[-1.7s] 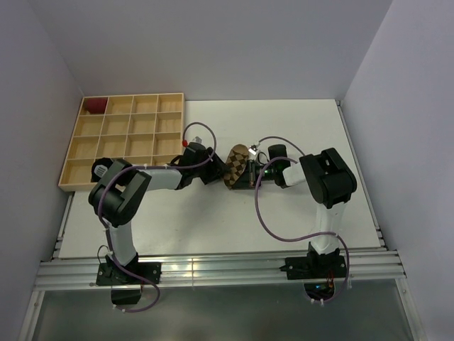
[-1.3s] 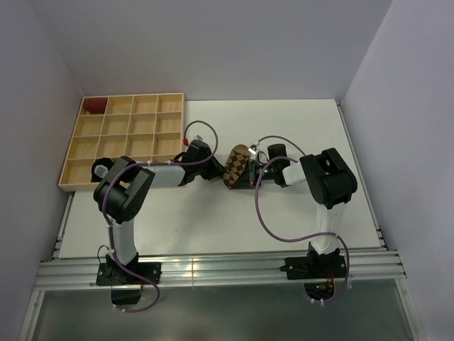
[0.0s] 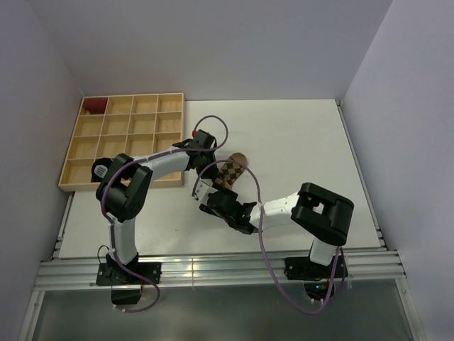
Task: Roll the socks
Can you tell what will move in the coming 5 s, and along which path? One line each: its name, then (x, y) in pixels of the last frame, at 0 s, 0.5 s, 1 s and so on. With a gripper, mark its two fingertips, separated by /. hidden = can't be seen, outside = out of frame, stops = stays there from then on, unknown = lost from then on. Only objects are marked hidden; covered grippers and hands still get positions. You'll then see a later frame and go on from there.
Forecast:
brown argyle socks: (229, 173) (229, 174) (228, 172) (224, 171) (222, 172) (221, 173) (221, 173) (220, 176) (219, 179) (218, 181) (217, 183)
robot's left gripper: (215, 178)/(219, 177) (215, 178)/(219, 177) (215, 177)/(219, 176) (209, 179)/(224, 175) (216, 178)/(217, 177) (216, 178)/(218, 177) (217, 178)/(218, 178) (216, 178)/(218, 177) (205, 174)/(212, 172) (213, 169)/(216, 168) (218, 168)/(222, 167)
robot's right gripper: (216, 201)/(223, 189) (218, 196)/(224, 185) (220, 191)/(220, 191) (229, 189)/(229, 189) (230, 189)/(230, 189) (225, 194)/(231, 189) (217, 187)/(226, 179) (220, 184)/(220, 184) (218, 185)/(218, 185) (216, 188)/(216, 188) (213, 189)/(213, 189)

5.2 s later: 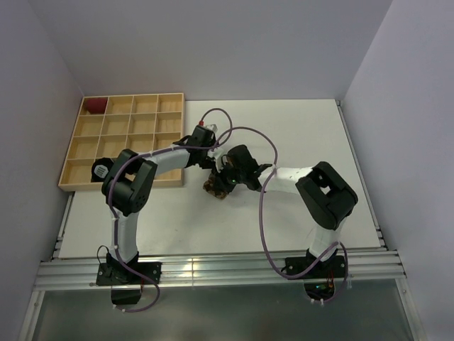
brown argyle socks: (217, 183) (207, 183) (199, 189) (198, 190) (199, 190) (209, 194) (216, 196) (218, 194) (218, 192) (208, 187) (201, 190)
robot's left gripper: (217, 167)/(223, 166) (200, 157)/(216, 152) (184, 168)/(198, 160) (178, 176)/(190, 168) (180, 192)/(187, 186) (204, 186)/(205, 185) (215, 179)/(217, 179) (216, 177)/(218, 176) (218, 171)/(219, 170) (207, 162)/(216, 157) (191, 165)/(203, 156)
robot's right gripper: (214, 188)/(214, 188) (211, 187)/(211, 187) (205, 193)/(205, 193) (205, 193)/(205, 193) (206, 194)/(206, 194) (213, 200)/(213, 200) (214, 198)/(214, 198) (213, 199)/(213, 199) (211, 201)/(211, 201) (209, 195)/(209, 195) (201, 198)/(201, 198)

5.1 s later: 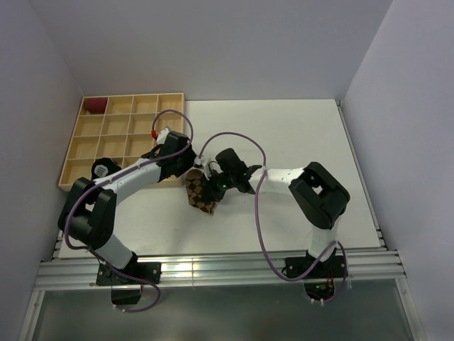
brown argyle socks: (200, 191) (205, 190) (209, 192) (214, 192) (221, 188) (220, 191) (220, 193) (219, 192) (218, 190) (219, 185) (220, 185)
robot's left gripper: (187, 168)/(198, 159) (178, 182)/(189, 173) (190, 195)/(199, 188) (207, 179)/(213, 174) (218, 174)/(223, 170) (220, 172)/(225, 169) (215, 168)/(222, 163) (198, 130)/(209, 120) (176, 163)/(188, 152) (194, 200)/(204, 190) (200, 196)/(209, 186)
robot's right gripper: (203, 199)/(203, 199) (207, 196)/(207, 196) (211, 196)/(211, 196) (215, 197)/(215, 197) (215, 202)/(215, 202) (214, 202)/(214, 202) (215, 198)/(215, 198) (215, 198)/(215, 198) (213, 197)/(213, 197) stops

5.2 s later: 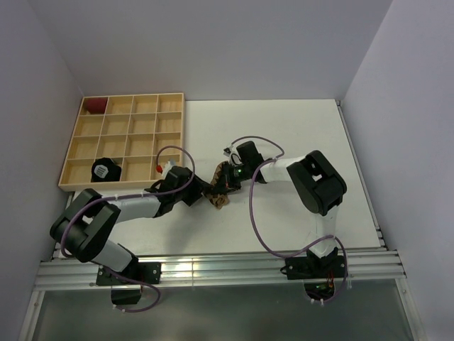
brown argyle socks: (221, 185) (222, 186) (224, 184) (226, 179) (226, 179) (226, 179) (225, 180) (228, 176) stops
robot's left gripper: (201, 194)/(209, 185) (207, 189)/(210, 186) (207, 188)/(210, 185) (208, 186)/(211, 183) (208, 186)/(211, 183) (206, 185)/(212, 181) (203, 181)/(216, 172) (204, 180)/(217, 169) (210, 181)/(222, 172) (217, 178)/(219, 176) (217, 177)/(217, 177)
robot's right gripper: (213, 194)/(213, 194) (213, 192)/(214, 192) (218, 188)/(229, 182) (211, 206)/(221, 194) (211, 201)/(217, 192) (217, 194)/(217, 194) (221, 190)/(221, 190) (225, 189)/(225, 189) (228, 188)/(228, 188) (228, 187)/(228, 187) (221, 186)/(230, 181)

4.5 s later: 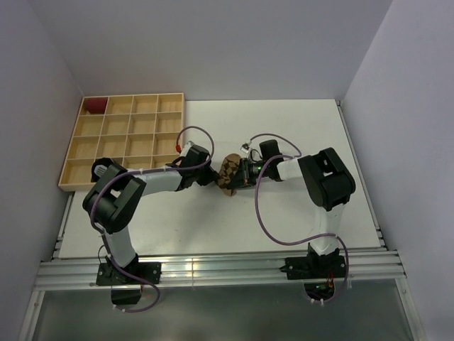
brown argyle socks: (230, 175) (227, 176) (223, 177) (222, 177) (221, 178) (220, 179) (218, 180) (220, 178) (222, 178) stops
robot's left gripper: (217, 177)/(218, 176) (216, 177)/(216, 177) (208, 181)/(209, 181) (209, 181)/(209, 181) (208, 180)/(209, 180) (204, 178)/(213, 175) (199, 167)/(212, 161) (203, 176)/(214, 168) (205, 179)/(214, 170) (207, 179)/(213, 173) (213, 174)/(214, 173)
robot's right gripper: (228, 187)/(228, 187) (220, 186)/(230, 181) (212, 201)/(223, 185) (211, 202)/(217, 187) (216, 193)/(216, 193) (219, 190)/(219, 190) (217, 189)/(218, 189) (219, 189)/(219, 188) (219, 188)/(220, 188) (219, 187)/(219, 187) (224, 186)/(231, 182)

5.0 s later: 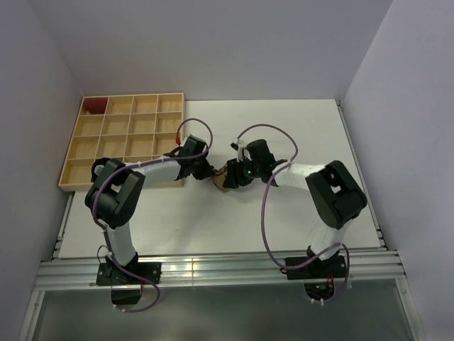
robot's left gripper: (213, 174)/(214, 173) (210, 177)/(212, 176) (210, 177)/(212, 176) (210, 176)/(212, 175) (205, 169)/(217, 164) (201, 180)/(214, 170) (207, 178)/(218, 168) (210, 176)/(218, 168) (216, 172)/(220, 168) (217, 170)/(222, 167) (217, 173)/(223, 171)
robot's right gripper: (223, 185)/(230, 182) (207, 191)/(218, 179) (208, 192)/(217, 180) (217, 186)/(217, 186) (223, 180)/(223, 180) (223, 178)/(223, 178) (223, 178)/(223, 178) (223, 179)/(223, 179) (224, 178)/(226, 178) (223, 185)/(237, 177) (214, 185)/(227, 173)

